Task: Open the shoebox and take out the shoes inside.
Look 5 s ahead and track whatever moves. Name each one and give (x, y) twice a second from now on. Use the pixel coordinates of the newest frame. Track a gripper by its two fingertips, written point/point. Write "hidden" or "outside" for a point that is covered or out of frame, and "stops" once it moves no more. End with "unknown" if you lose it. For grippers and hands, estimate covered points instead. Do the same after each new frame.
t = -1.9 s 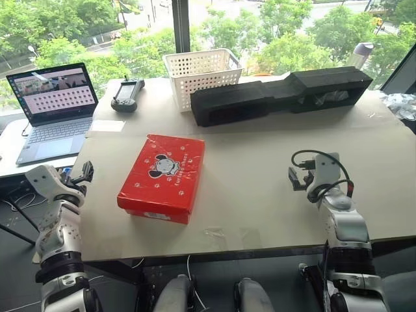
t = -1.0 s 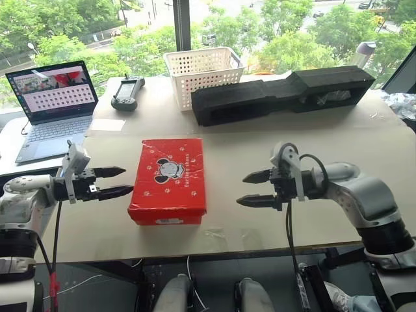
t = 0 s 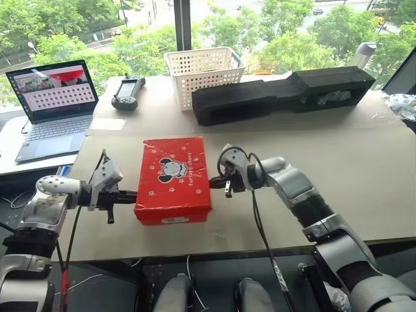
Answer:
red shoebox with hinged lid: (174, 180) (222, 168) (235, 169) (234, 169) (231, 169) (227, 166) (225, 162) (212, 167) (205, 168) stops
left gripper: (144, 199)/(144, 196) (190, 182)/(189, 179) (200, 181)/(199, 178) (167, 172)/(166, 169) (153, 198)/(151, 195) (166, 213)/(164, 211) (167, 212)/(166, 209) (168, 211)/(166, 208) (154, 178)/(153, 175) (162, 166)/(161, 163) (169, 163)/(168, 161)
right gripper: (203, 185)/(203, 183) (250, 180)/(250, 177) (265, 181)/(265, 178) (261, 184)/(261, 181) (258, 183)/(258, 181) (253, 170)/(253, 167) (248, 145)/(248, 142) (215, 99)/(215, 96) (212, 124)/(212, 121) (222, 143)/(225, 139) (224, 161)/(237, 142)

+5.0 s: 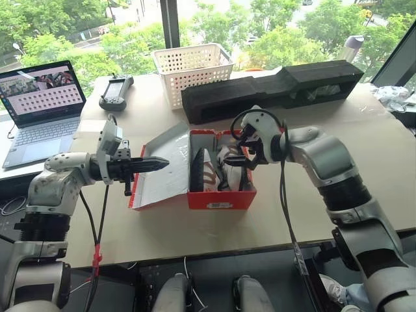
white sneaker with black sole: (234, 169) (234, 169) (234, 169) (234, 169) (233, 166) (228, 158) (231, 149) (233, 134) (251, 119) (295, 133) (310, 143)
left gripper: (169, 163)/(168, 161) (174, 166)/(173, 163) (179, 173)/(177, 170) (180, 174)/(179, 171) (181, 174)/(179, 171) (180, 172)/(179, 170) (179, 172)/(178, 169) stops
right gripper: (224, 161)/(237, 142) (219, 162)/(232, 146) (219, 165)/(230, 149) (222, 163)/(227, 156) (225, 159)/(228, 154) (222, 147)/(225, 142) (226, 137)/(229, 134) (230, 127)/(232, 123) (251, 118)/(253, 114) (297, 128)/(300, 126) (310, 138)/(314, 134)

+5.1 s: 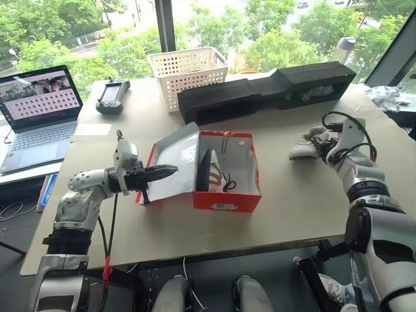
white sneaker with black sole: (311, 145) (308, 149) (314, 155) stops
white sneaker with black sole: (213, 174) (213, 174) (213, 174) (213, 174) (213, 174) (211, 172) (213, 169) (222, 155) (304, 114) hidden (367, 170)
right gripper: (311, 139)/(315, 136) (303, 137)/(317, 126) (284, 136)/(299, 120) (219, 149)/(224, 140) (205, 161)/(208, 151) (206, 159)/(208, 152) (209, 156)/(211, 151) (218, 139)/(220, 135) (303, 94)/(306, 89) (345, 146)/(337, 127) (326, 171)/(323, 157)

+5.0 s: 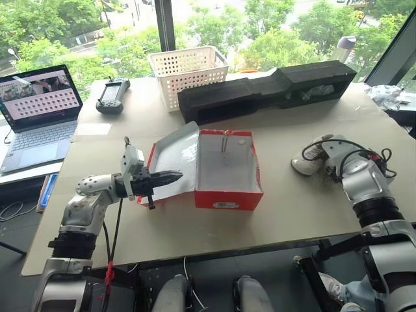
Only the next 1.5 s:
left gripper: (183, 175)/(181, 172) (179, 170)/(178, 167) (175, 164)/(174, 161) (158, 146)/(156, 144)
right gripper: (326, 171)/(323, 157) (314, 166)/(313, 155) (301, 159)/(303, 152) (293, 155)/(296, 152)

